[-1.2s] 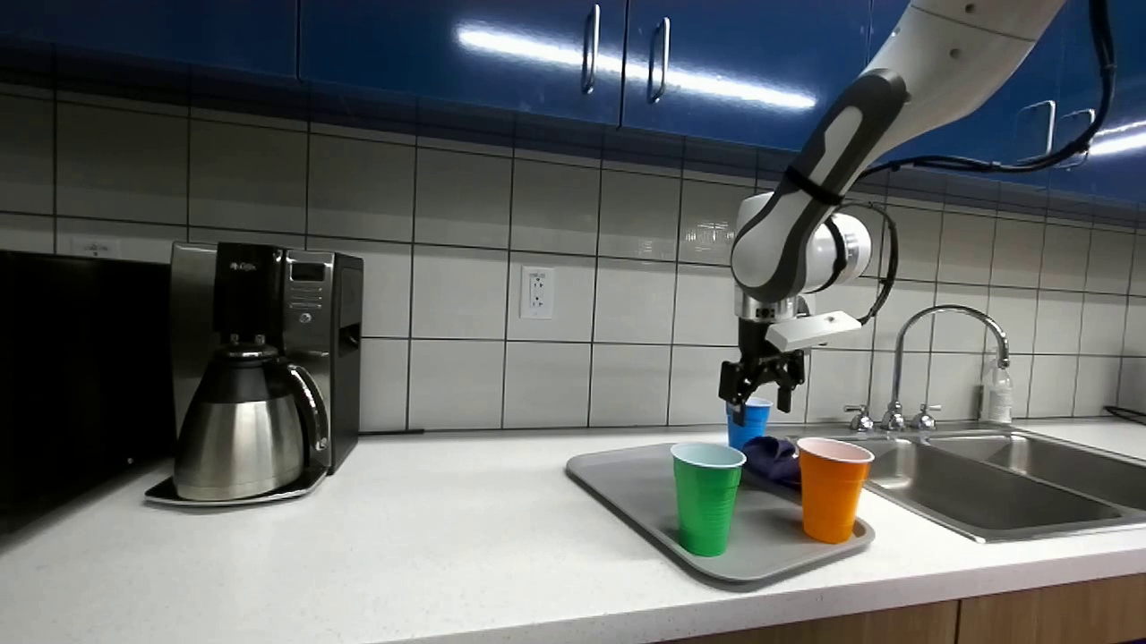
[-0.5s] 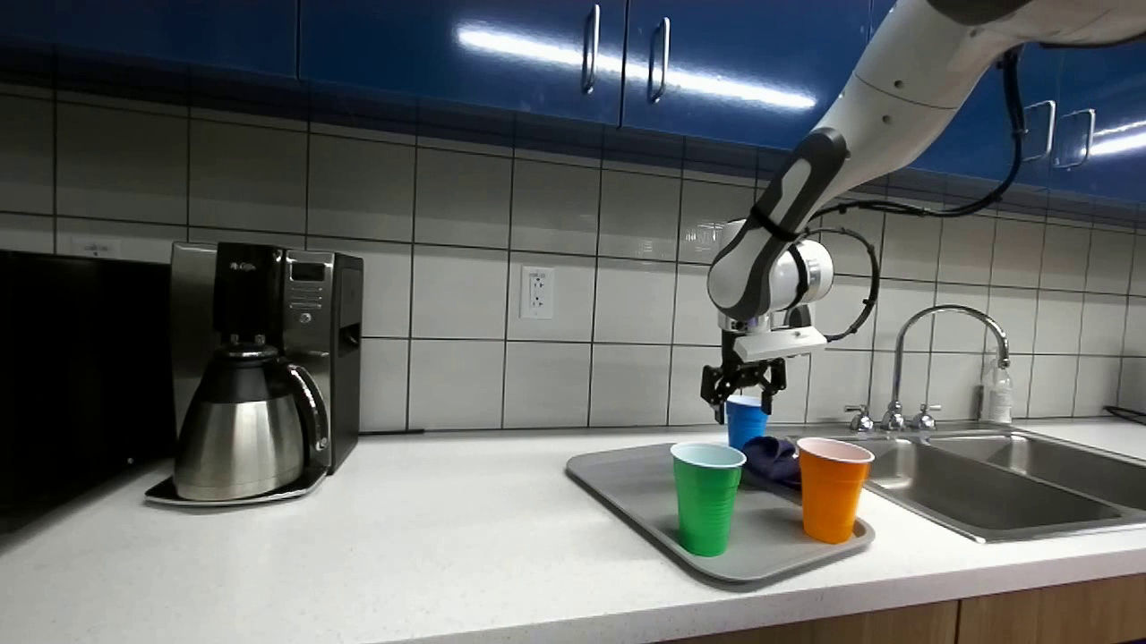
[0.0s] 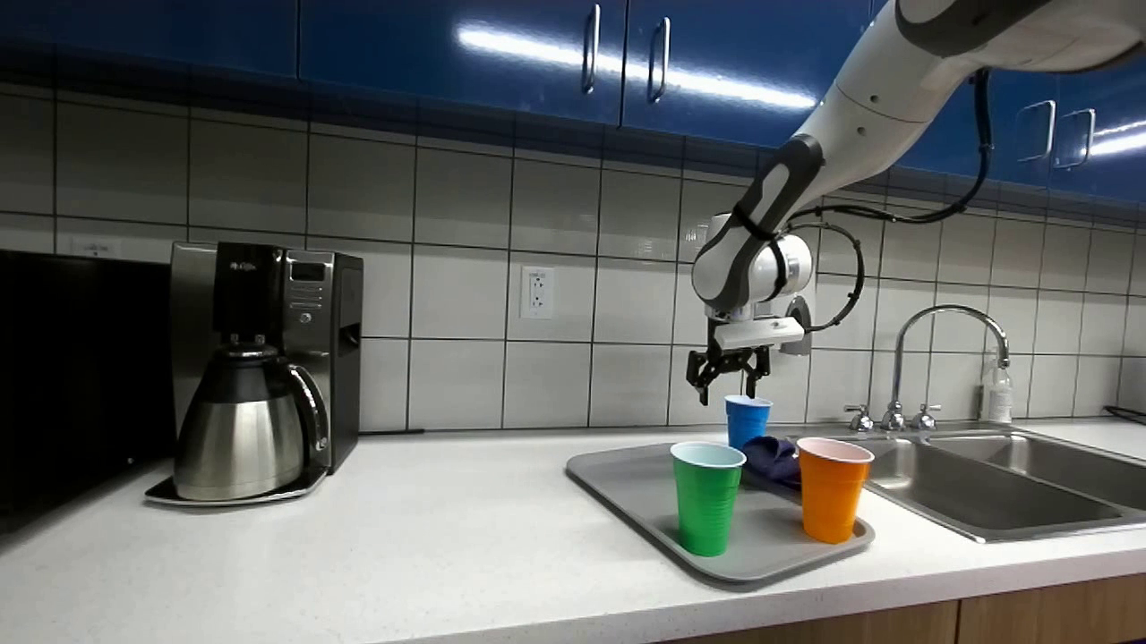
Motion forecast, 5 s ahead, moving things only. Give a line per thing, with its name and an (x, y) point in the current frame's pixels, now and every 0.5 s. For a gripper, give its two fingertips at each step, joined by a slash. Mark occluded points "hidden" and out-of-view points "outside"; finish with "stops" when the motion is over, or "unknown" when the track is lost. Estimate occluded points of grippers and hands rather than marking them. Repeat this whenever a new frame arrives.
blue plastic cup: (747, 426) (747, 426) (747, 426) (747, 426) (747, 426) (747, 426) (743, 425) (739, 415) (726, 399) (716, 403) (704, 410)
gripper: (748, 396)/(707, 405) (742, 389)/(701, 397) (737, 393)/(697, 400) (737, 399)/(697, 405) (743, 410)/(705, 417) (732, 416)/(718, 418) (726, 415)/(725, 415) (723, 401)/(722, 401) (709, 386)/(708, 387) (700, 389)/(699, 389) (685, 396)/(684, 396)

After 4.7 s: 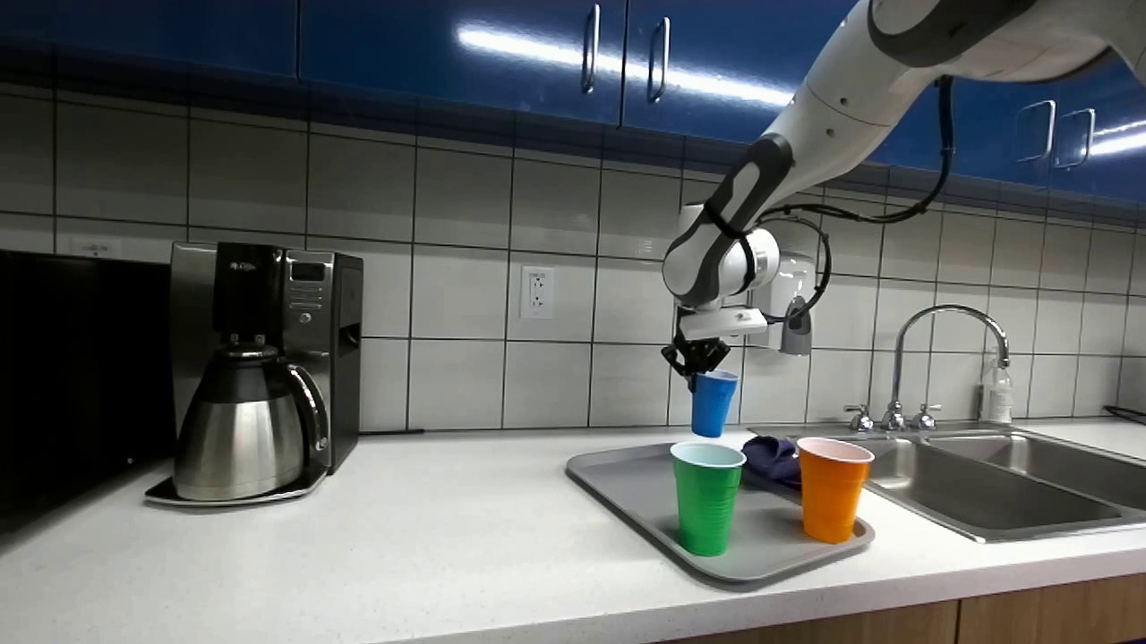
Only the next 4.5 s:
blue plastic cup: (711, 404) (699, 417) (694, 432) (690, 437) stops
gripper: (694, 390)/(693, 390) (679, 404)/(678, 405) (676, 423)/(675, 423) (677, 431)/(674, 431) (688, 424)/(663, 433) (697, 402)/(657, 415) (706, 388)/(666, 400) (724, 387)/(682, 399) (742, 382)/(701, 393) (751, 373)/(711, 383)

